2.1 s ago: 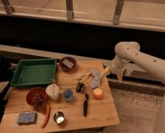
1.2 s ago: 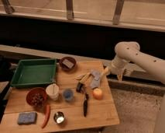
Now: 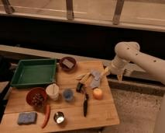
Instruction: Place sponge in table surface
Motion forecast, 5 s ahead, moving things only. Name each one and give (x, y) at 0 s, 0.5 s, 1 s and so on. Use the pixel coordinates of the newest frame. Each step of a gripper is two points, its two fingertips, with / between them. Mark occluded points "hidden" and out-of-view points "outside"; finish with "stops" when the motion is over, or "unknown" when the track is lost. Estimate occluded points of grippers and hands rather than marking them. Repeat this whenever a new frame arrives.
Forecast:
robot's right gripper: (103, 77)/(120, 81) (96, 78)/(114, 80) (76, 80)/(93, 78) (54, 87)/(72, 79) (53, 87)/(71, 79) (42, 92)/(60, 81) (15, 104)/(33, 87) (8, 109)/(25, 89) (3, 115)/(20, 95) outside/(12, 102) outside/(11, 105)

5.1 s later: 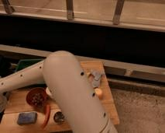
blue sponge: (27, 118) (27, 118) (27, 118) (27, 118) (27, 118) (27, 119) (27, 120) (24, 119) (20, 118) stops
robot's right gripper: outside/(10, 107) outside/(17, 112) (13, 129)/(27, 109) (15, 129)/(29, 110) (16, 128)/(29, 111) (21, 122)/(26, 116) (22, 120)/(23, 119) (22, 119)/(23, 118) (19, 110)/(21, 109) (18, 106)/(19, 105) (17, 108)/(18, 107)

